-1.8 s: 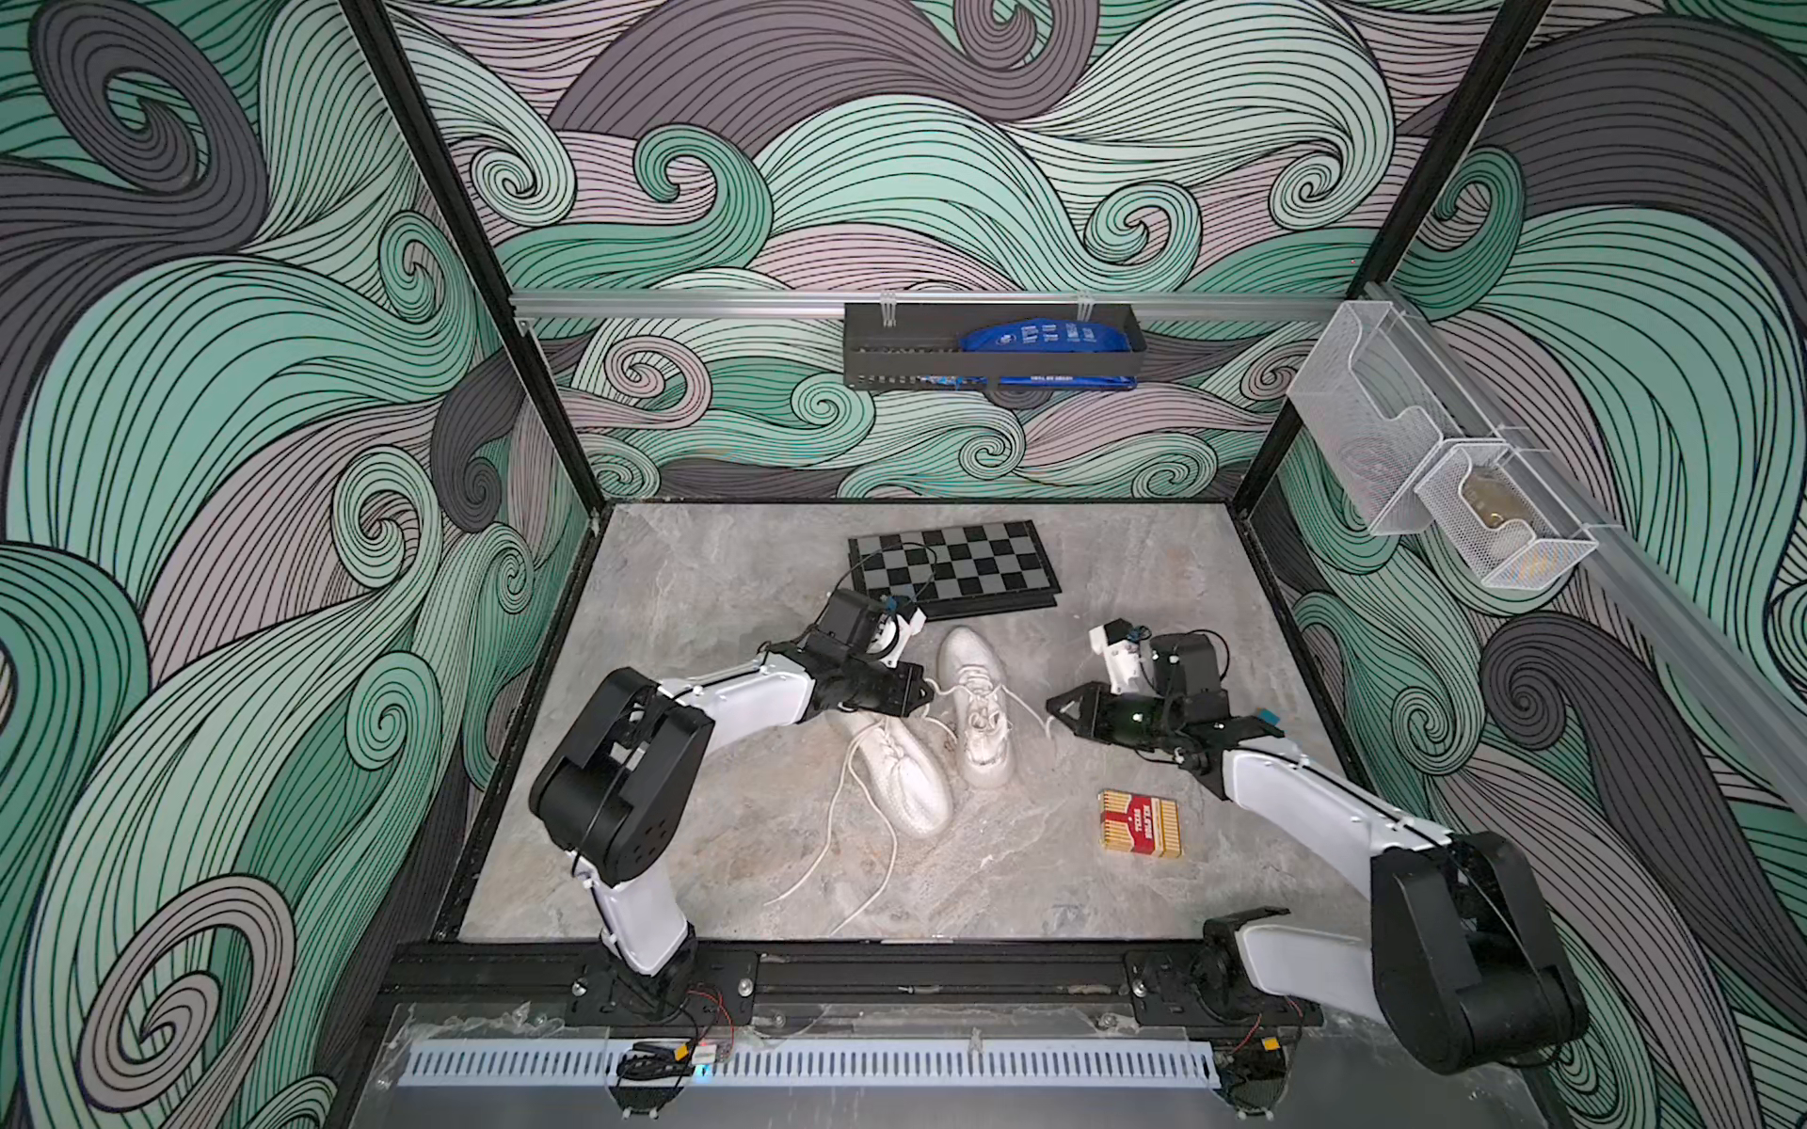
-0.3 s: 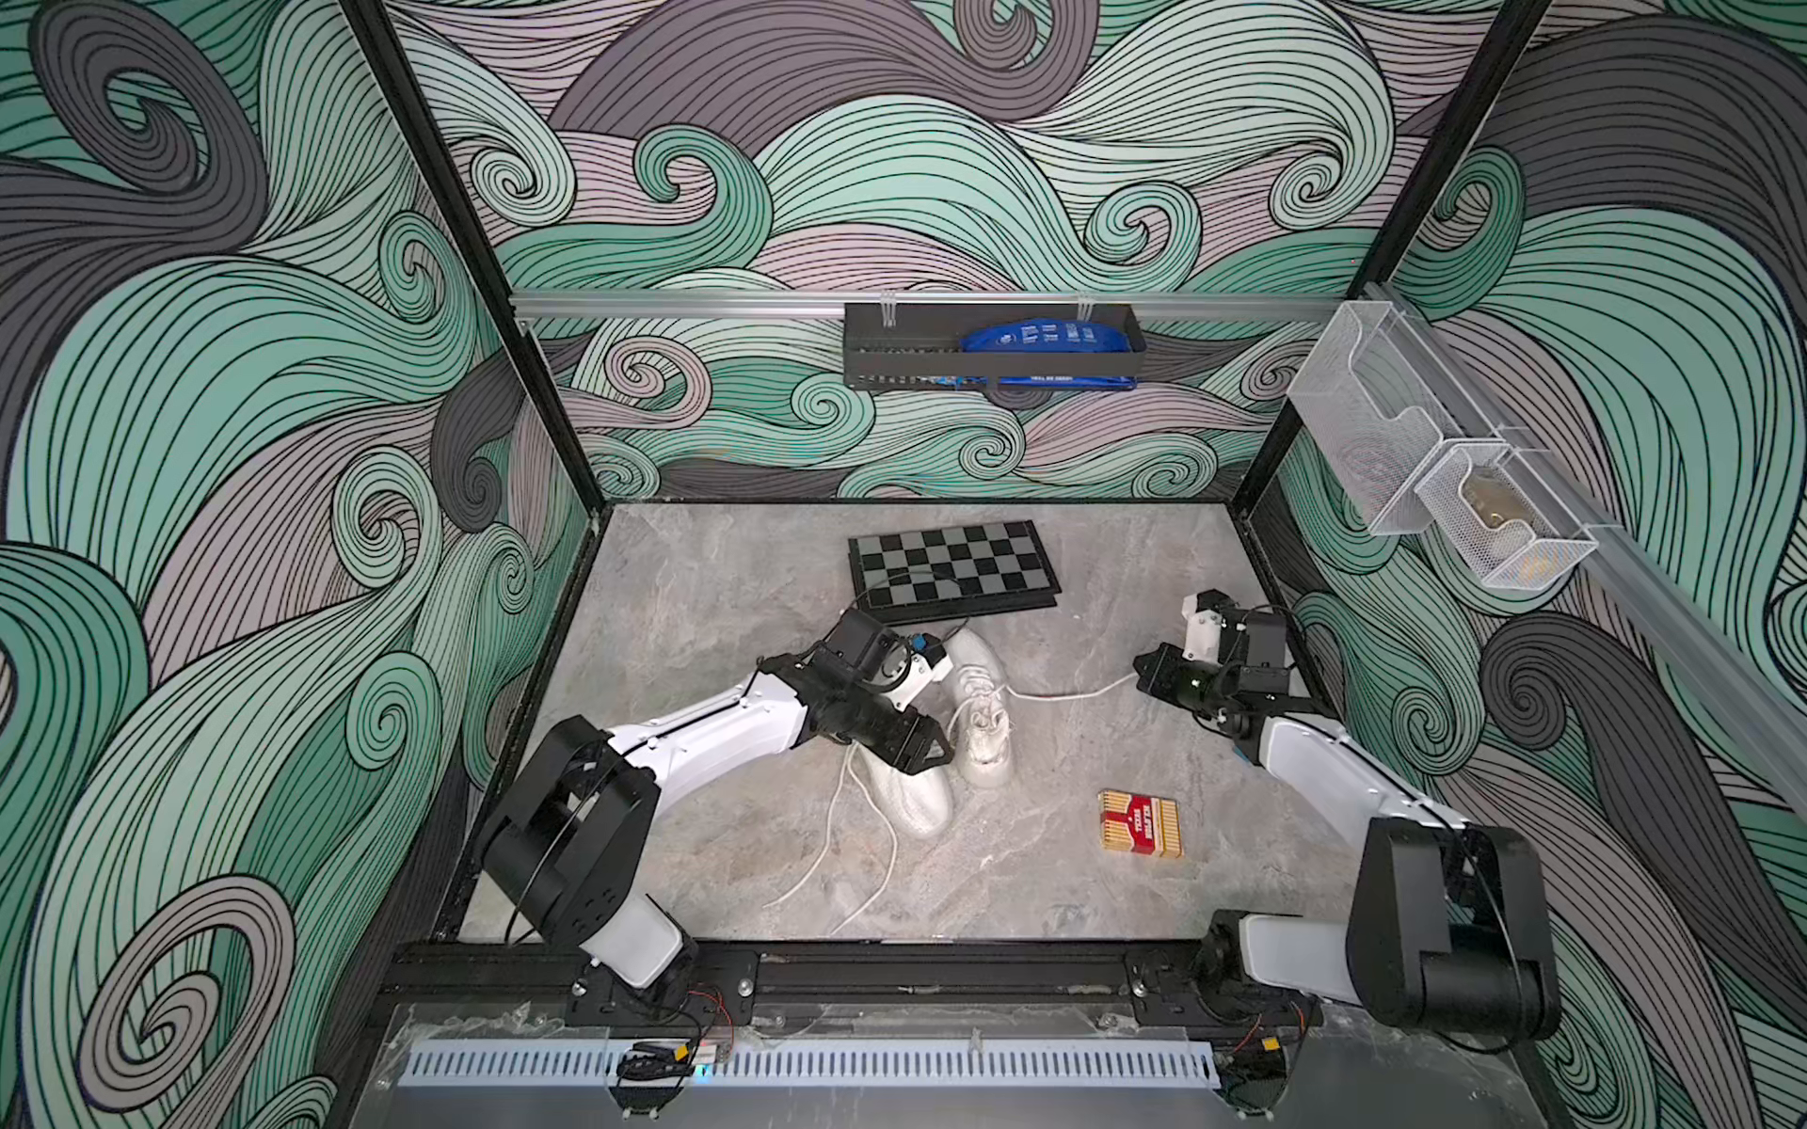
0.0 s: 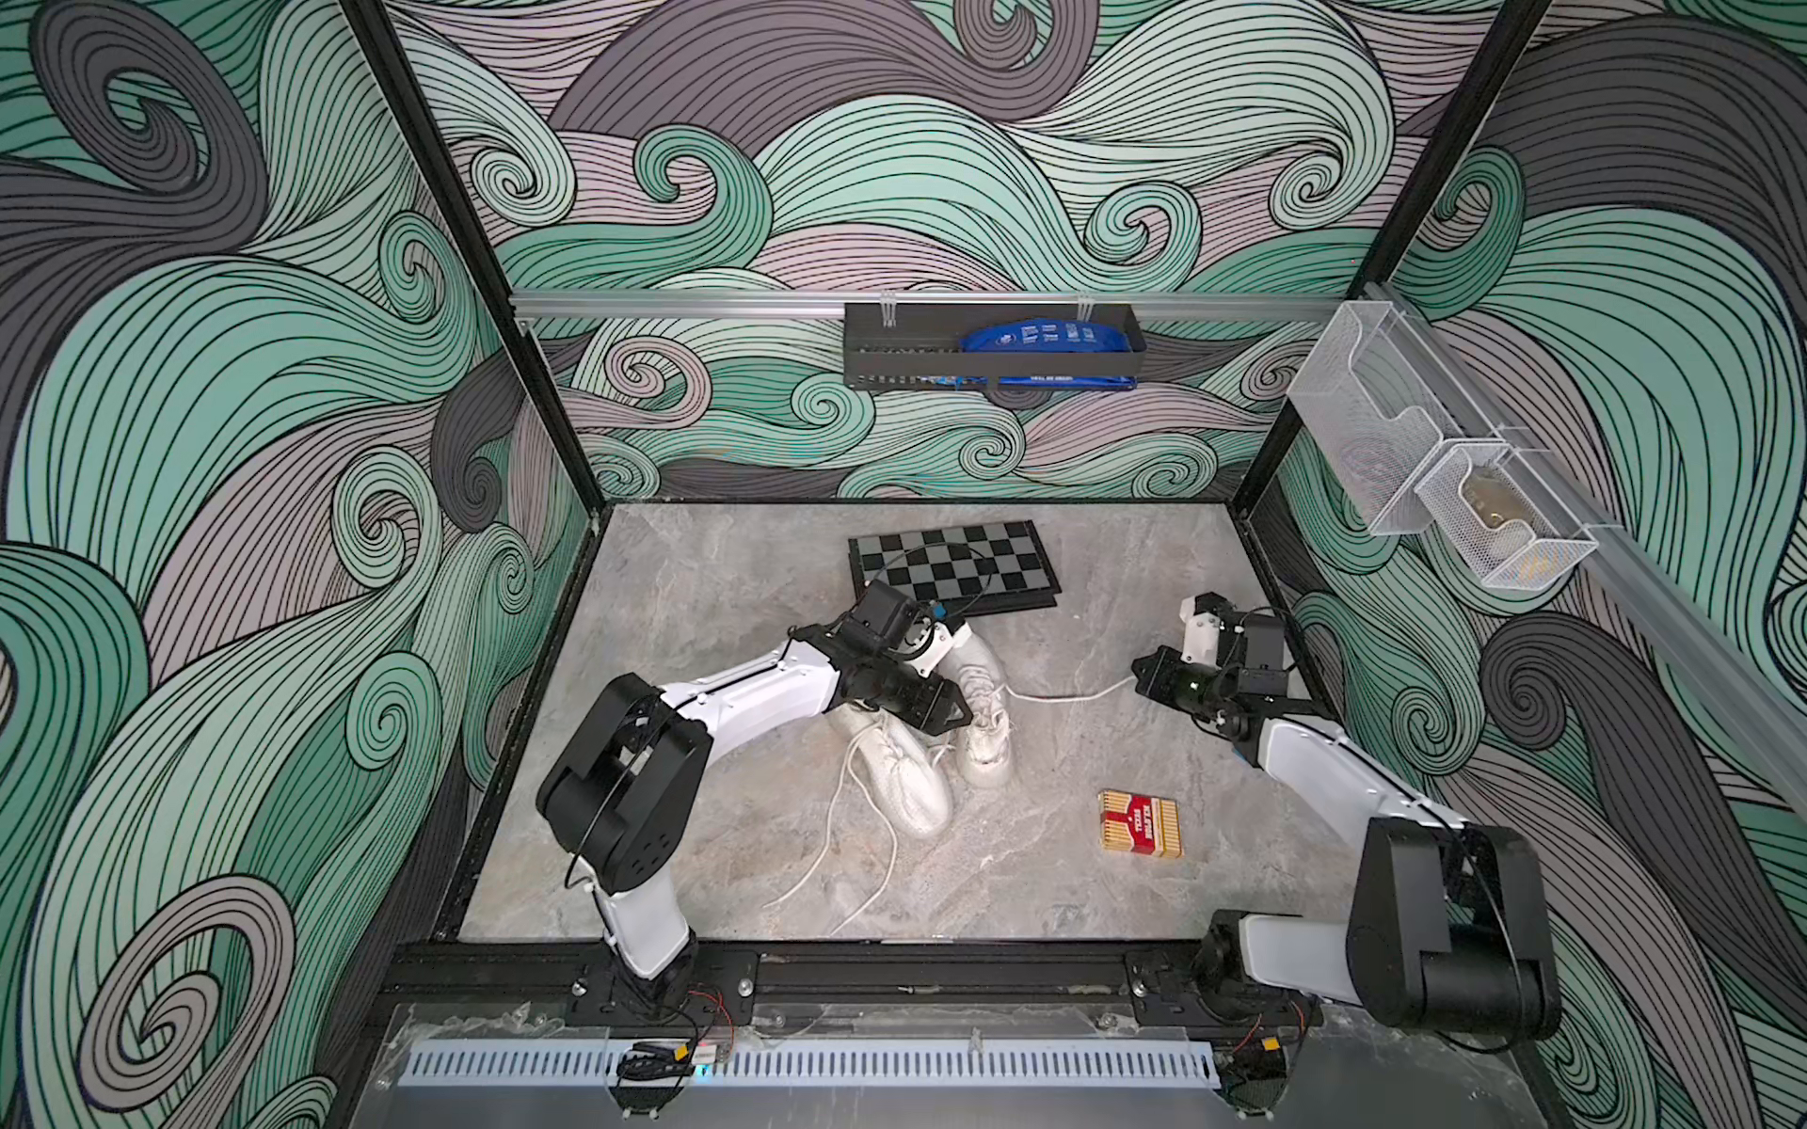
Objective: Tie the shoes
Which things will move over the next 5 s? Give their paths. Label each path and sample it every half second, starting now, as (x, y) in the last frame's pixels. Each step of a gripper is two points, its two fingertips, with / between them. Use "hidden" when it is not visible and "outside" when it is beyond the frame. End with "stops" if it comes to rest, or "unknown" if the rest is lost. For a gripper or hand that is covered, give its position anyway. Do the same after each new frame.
robot's left gripper: (944, 706)/(969, 719) (949, 729)/(951, 730) (956, 692)/(958, 693) (954, 693)/(956, 695) (960, 692)/(962, 694) (965, 683)/(967, 685) (970, 685)/(972, 687) (971, 688)/(972, 689) (930, 657)/(949, 672) (932, 662)/(949, 676) (939, 679)/(957, 697)
robot's right gripper: (1138, 662)/(1138, 662) (1137, 667)/(1137, 667) (1095, 566)/(1095, 566) (952, 595)/(952, 595) (936, 616)/(961, 620) (987, 615)/(1010, 615) (974, 674)/(985, 668) (977, 683)/(977, 683) (989, 677)/(989, 677) stops

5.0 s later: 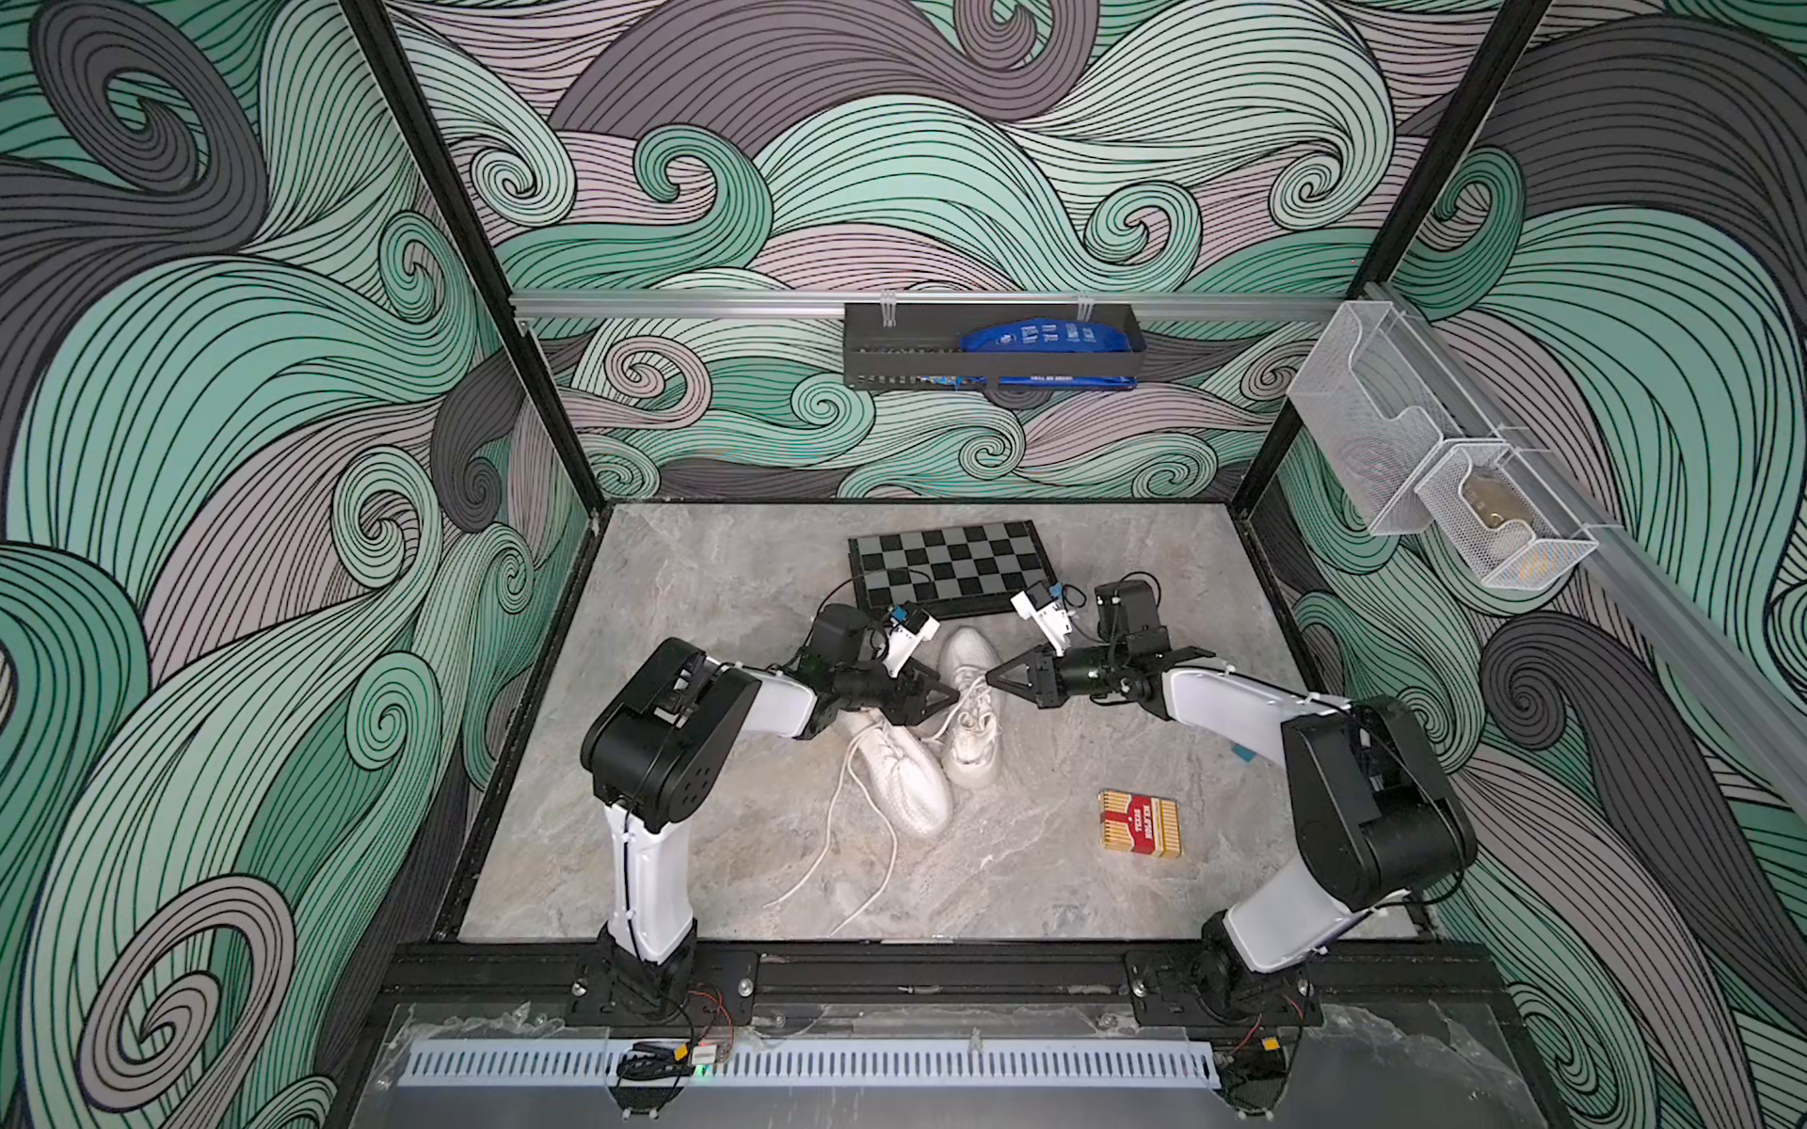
robot's left gripper: (939, 680)/(958, 698) (949, 694)/(952, 697) (935, 689)/(937, 690) (915, 721)/(917, 722) (1014, 768)/(1015, 769) (999, 731)/(1028, 757) (951, 665)/(967, 676) (965, 675)/(976, 683) stops

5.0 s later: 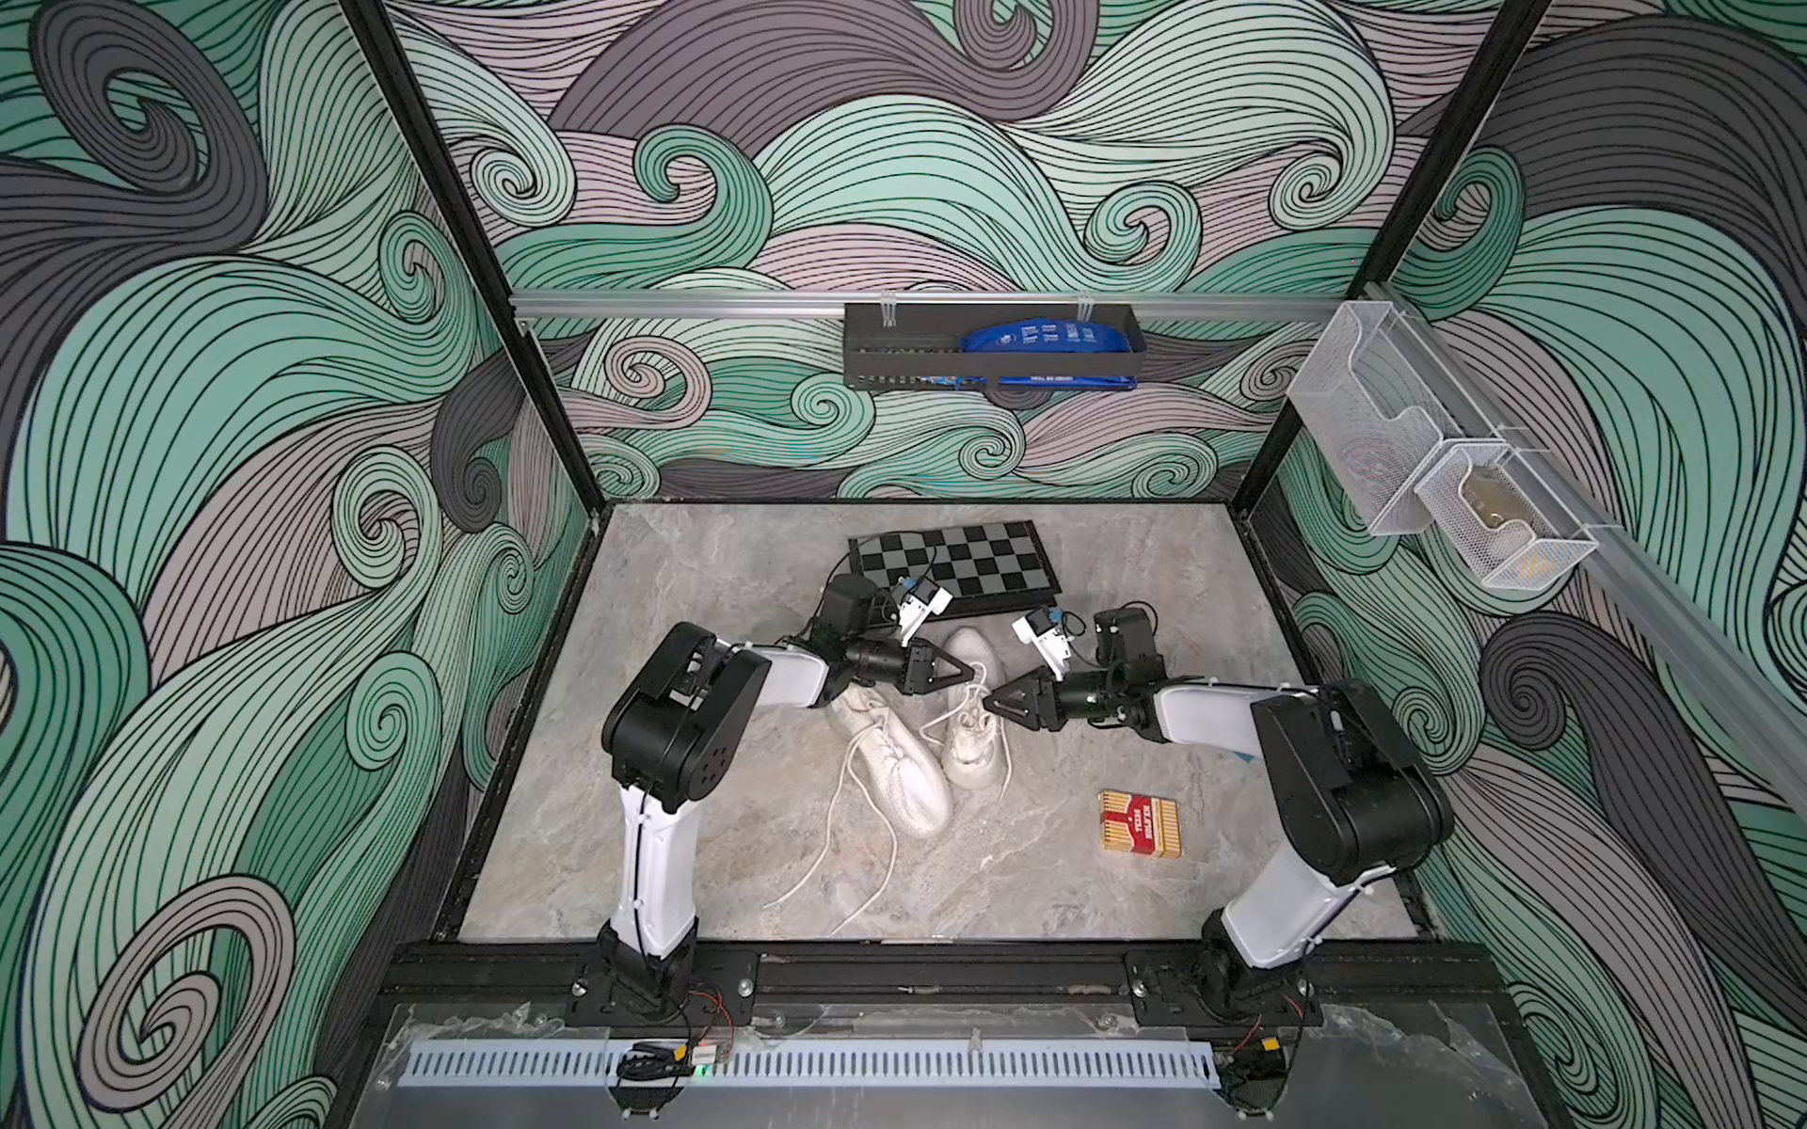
robot's left gripper: (970, 673)/(971, 674) (967, 673)/(968, 674) (956, 691)/(957, 691) (953, 732)/(954, 733) (945, 710)/(958, 718) (937, 687)/(943, 687) (950, 708)/(952, 708) stops

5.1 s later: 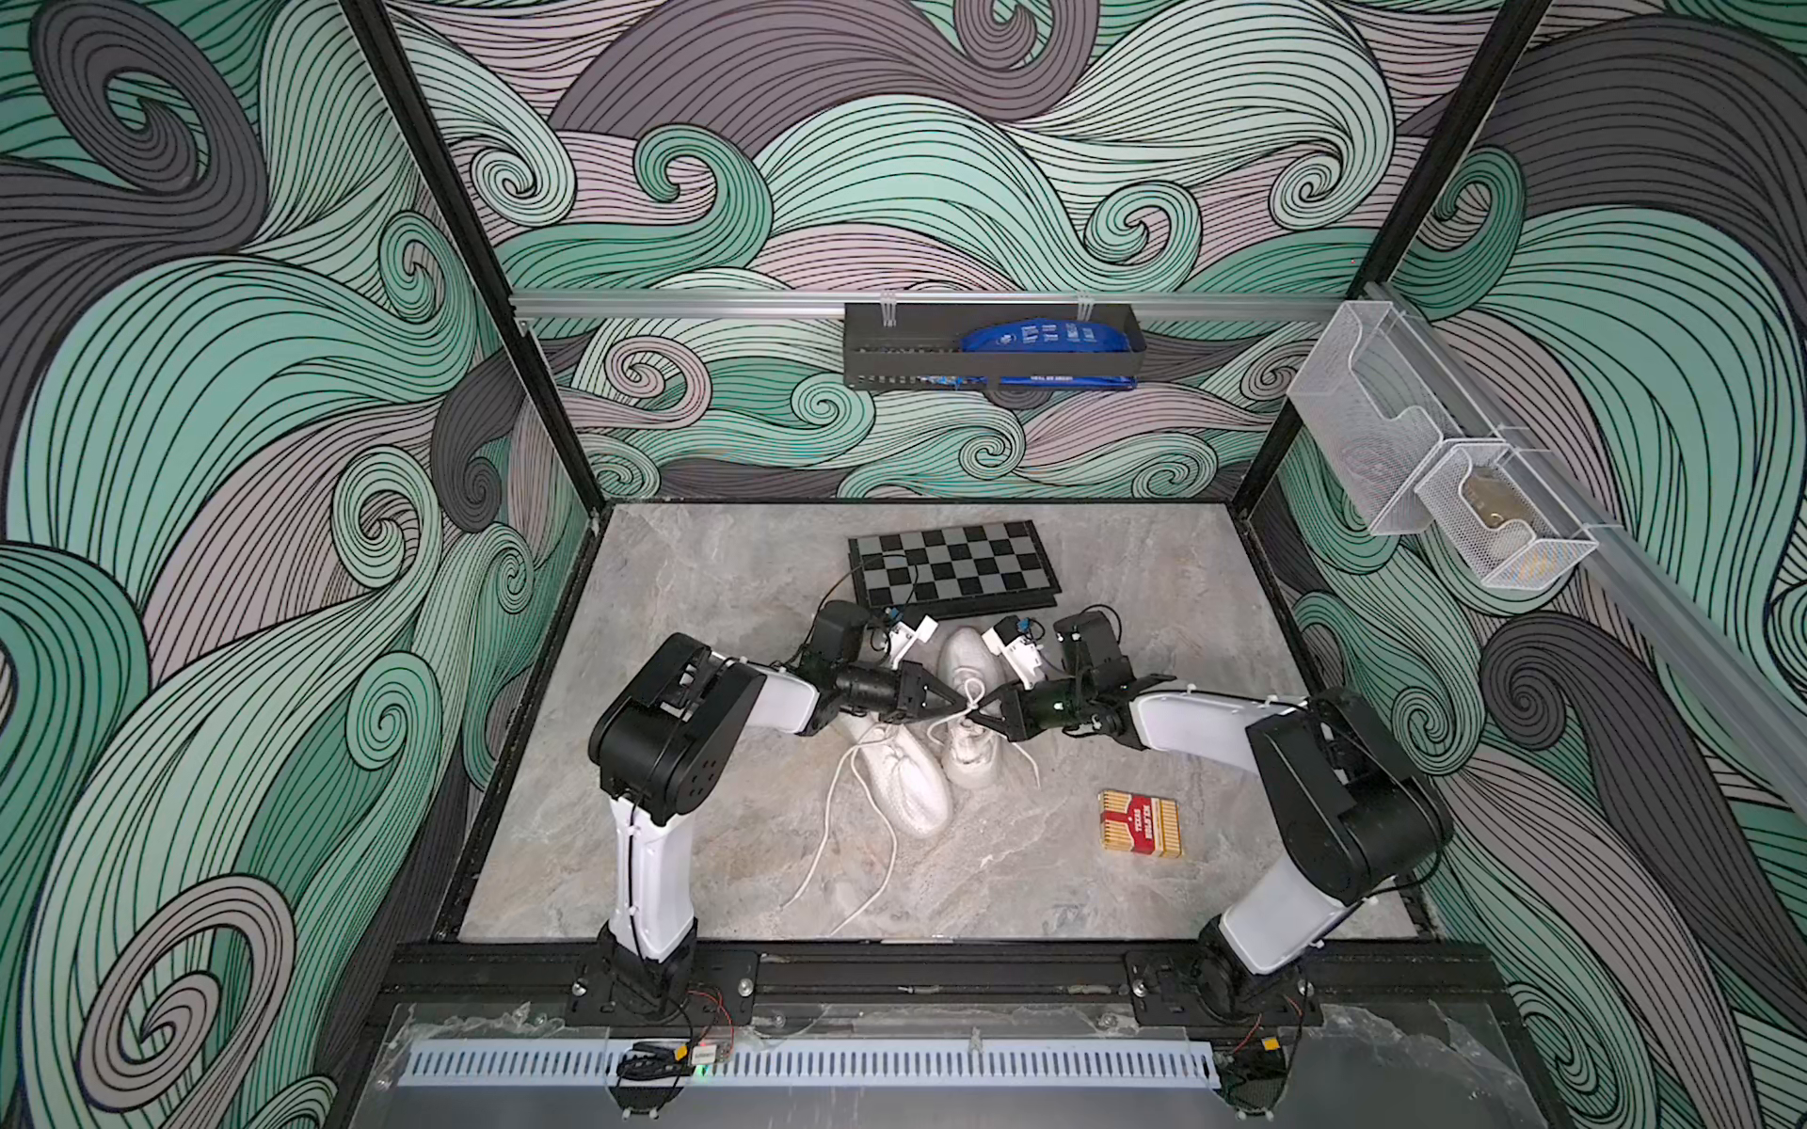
robot's right gripper: (970, 712)/(970, 712) (970, 713)/(970, 713) (970, 712)/(971, 712) (971, 713)/(971, 713) (972, 713)/(973, 713) (977, 707)/(983, 703) (975, 696)/(994, 685) (954, 675)/(972, 665) (967, 681)/(967, 681) (995, 689)/(995, 689) (995, 689)/(995, 689)

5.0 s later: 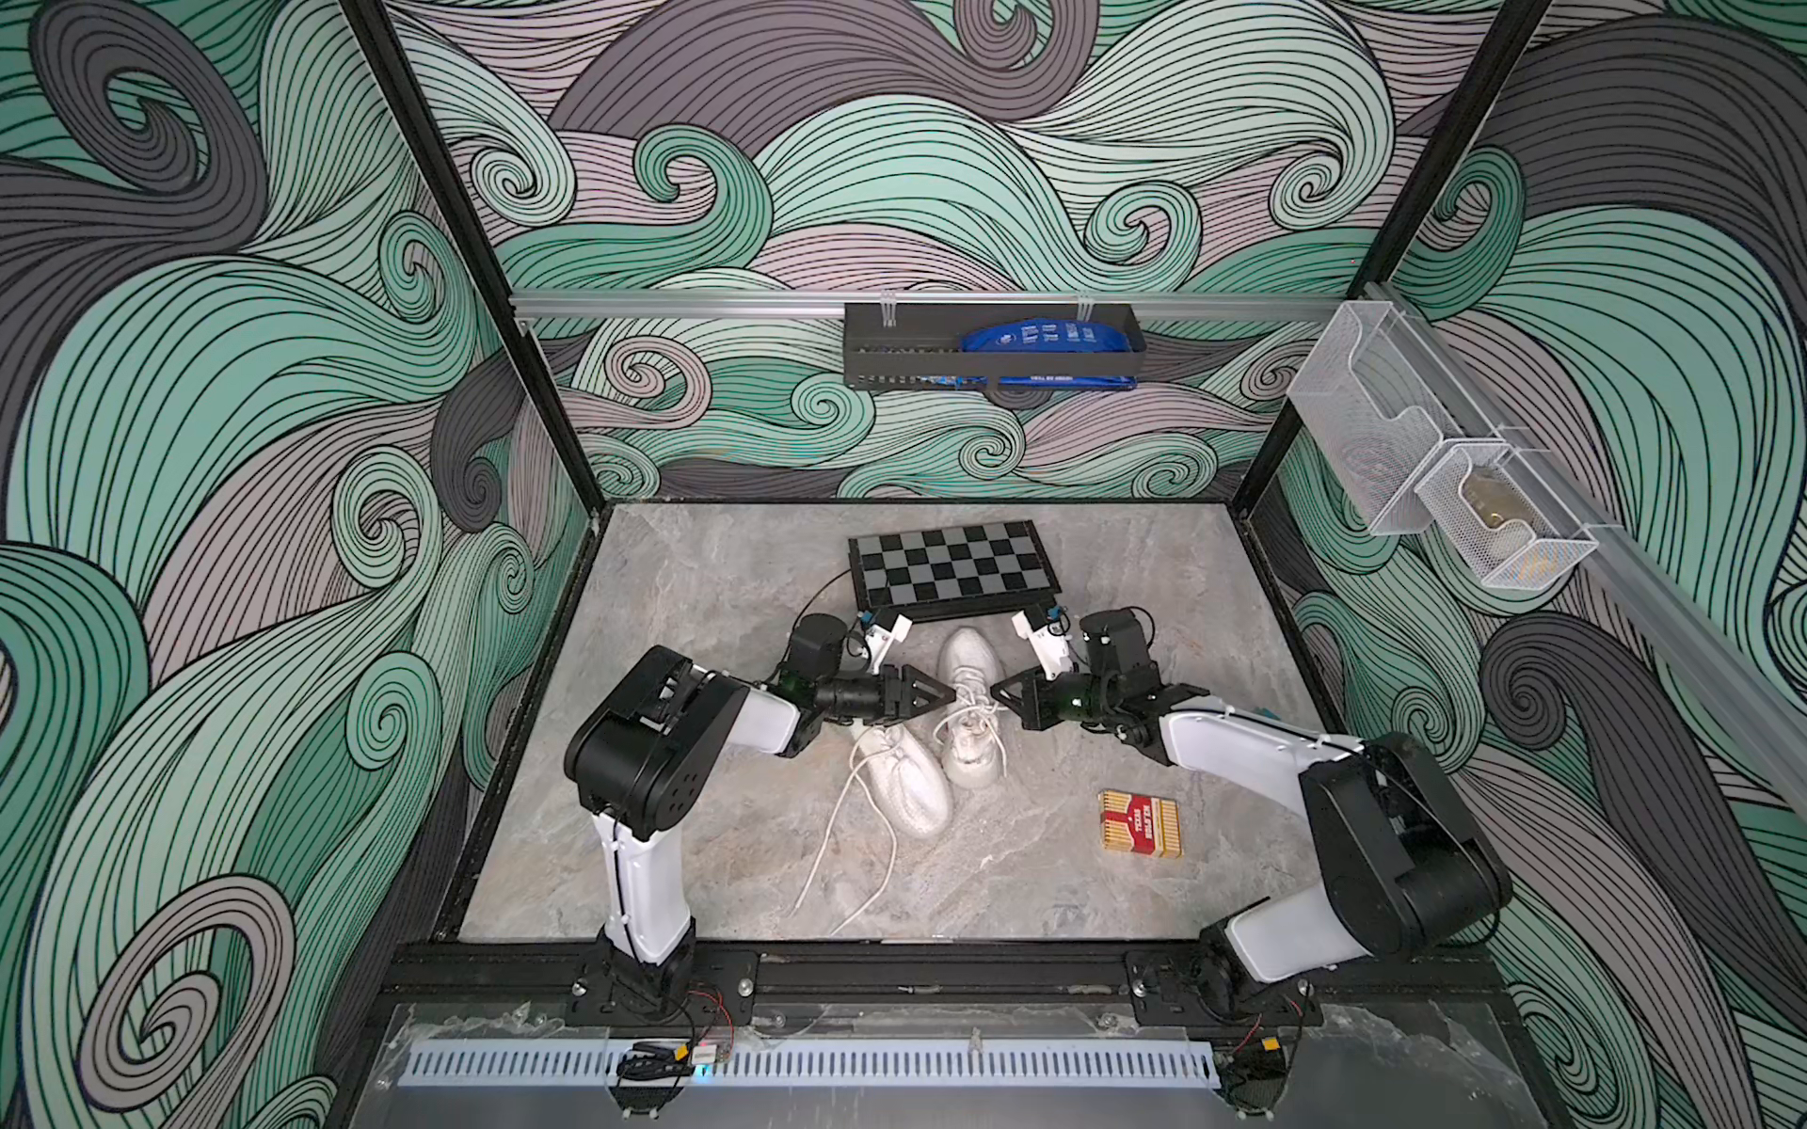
robot's left gripper: (939, 703)/(954, 697) (957, 688)/(969, 685) (933, 690)/(934, 689) (911, 688)/(913, 688) (895, 681)/(913, 675) (857, 644)/(891, 641) (841, 684)/(869, 680) (837, 682)/(859, 680) (817, 689)/(849, 687) (855, 676)/(886, 672) (837, 689)/(867, 687)
robot's right gripper: (995, 689)/(995, 689) (993, 691)/(993, 691) (1012, 692)/(1012, 692) (1033, 693)/(1033, 693) (1018, 695)/(1044, 691) (983, 711)/(1019, 700) (957, 728)/(994, 706) (895, 820)/(927, 772) (901, 834)/(931, 773) (906, 826)/(937, 765) (932, 798)/(968, 742)

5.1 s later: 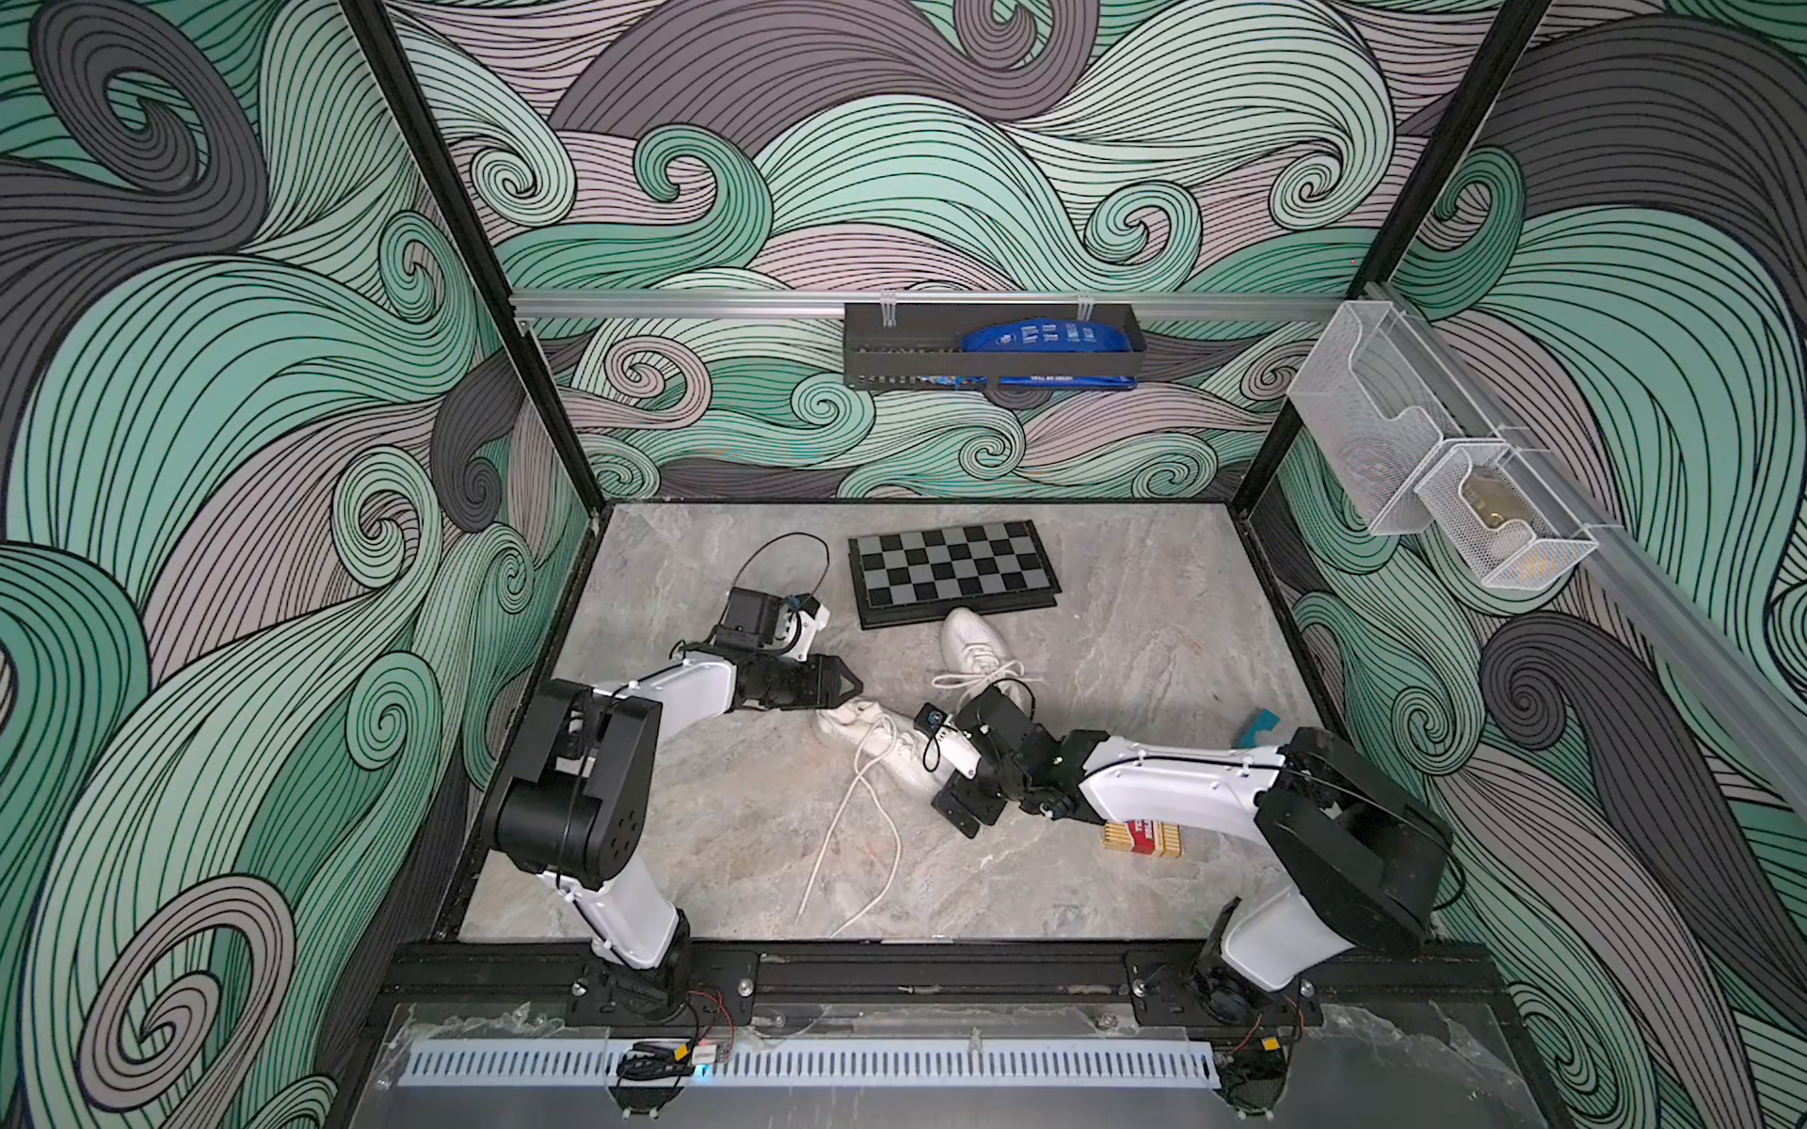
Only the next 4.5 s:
white sneaker: (985, 680) (1006, 659) (1009, 650) stops
white sneaker: (898, 751) (927, 731) (945, 741) stops
robot's left gripper: (834, 697)/(864, 694) (845, 735)/(871, 731) (900, 806)/(921, 800) (905, 778)/(929, 783) (899, 765)/(925, 774) (896, 782)/(922, 789) (886, 756)/(924, 769) (887, 726)/(925, 746) (894, 705)/(931, 728) (895, 708)/(932, 731)
robot's right gripper: (939, 795)/(976, 740) (994, 743)/(1043, 699) (993, 701)/(1046, 666) (977, 688)/(1024, 665) (972, 742)/(990, 734) (975, 723)/(975, 723) (959, 806)/(959, 806) (960, 796)/(981, 778) (974, 765)/(990, 755) (965, 767)/(977, 758)

